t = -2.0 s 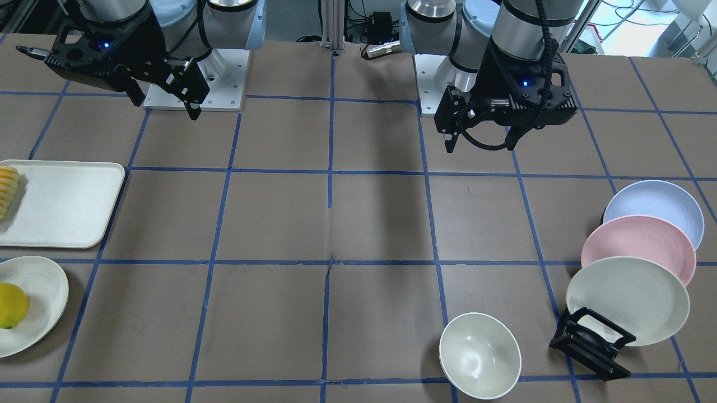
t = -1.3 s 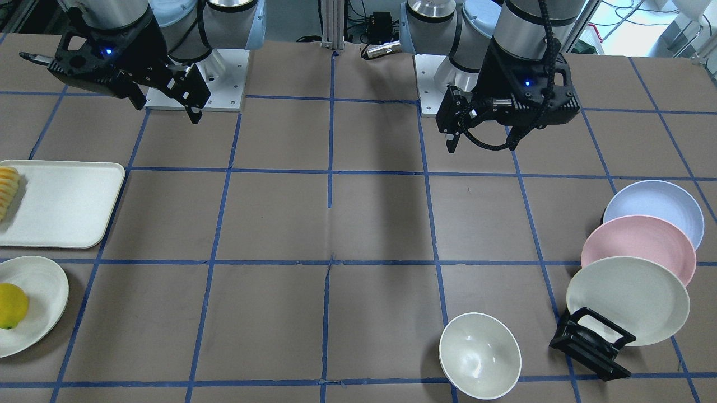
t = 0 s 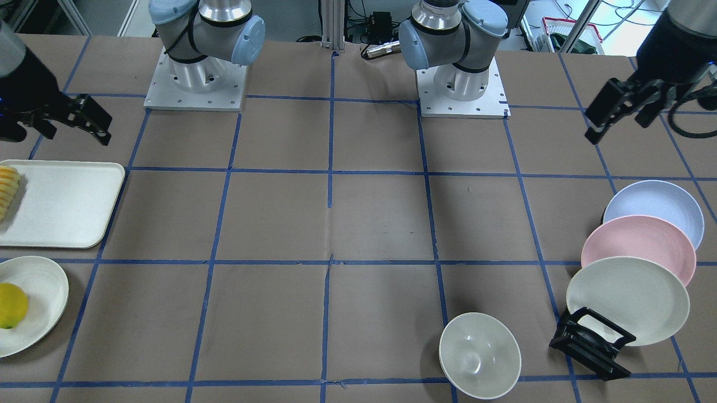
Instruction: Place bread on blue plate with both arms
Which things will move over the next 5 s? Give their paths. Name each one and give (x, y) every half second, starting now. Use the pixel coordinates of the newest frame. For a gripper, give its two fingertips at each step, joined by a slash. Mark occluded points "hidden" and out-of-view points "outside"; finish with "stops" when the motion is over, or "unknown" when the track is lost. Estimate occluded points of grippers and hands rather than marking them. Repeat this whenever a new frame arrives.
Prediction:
ridged yellow bread: (2, 195) (2, 195) (2, 195) (2, 195) (2, 195) (3, 187) (4, 177) (12, 166) (31, 162) (69, 161) (97, 156)
blue plate: (653, 217) (653, 217) (653, 217) (653, 217) (653, 217) (657, 217) (663, 217) (689, 195) (709, 162) (652, 158) (518, 200)
robot's left gripper: (639, 126)/(593, 141) outside/(702, 138) (710, 139)/(693, 168) (695, 159)/(681, 187) (685, 180)/(674, 201) (679, 189)/(675, 196) (686, 190)/(686, 190) outside outside (692, 132)/(692, 132) (565, 192)/(565, 192)
robot's right gripper: (106, 141)/(55, 135) (30, 151)/outside outside outside (5, 207)/outside (9, 202)/outside (2, 186)/outside (3, 177)/outside (26, 169)/(21, 169) (70, 170)/(64, 169) (98, 165)/(93, 164)

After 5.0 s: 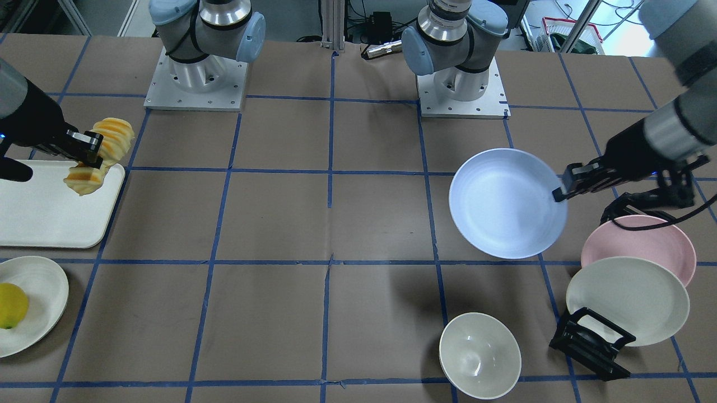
ridged yellow bread: (100, 156) (136, 170) (172, 184) (212, 202) (258, 225) (287, 241) (301, 251) (315, 260) (323, 265) stops
blue plate: (507, 204) (436, 227) (365, 250) (328, 262) stops
robot's left gripper: (556, 197)/(556, 197) (450, 231)/(450, 231) (389, 254)/(389, 254) (369, 264)/(369, 264) (398, 272)/(375, 270) (455, 241)/(411, 242) (474, 190)/(425, 190) (480, 161)/(429, 160) (484, 160)/(431, 158) (487, 168)/(433, 166) (490, 168)/(436, 166)
robot's right gripper: (99, 165)/(94, 164) (122, 175)/(117, 174) (170, 196)/(164, 196) (212, 204)/(206, 203) (255, 231)/(250, 231) (303, 248)/(298, 247) (328, 256)/(323, 255) (331, 260)/(324, 259) (346, 262)/(307, 257) (306, 265)/(260, 257) (226, 207)/(175, 197)

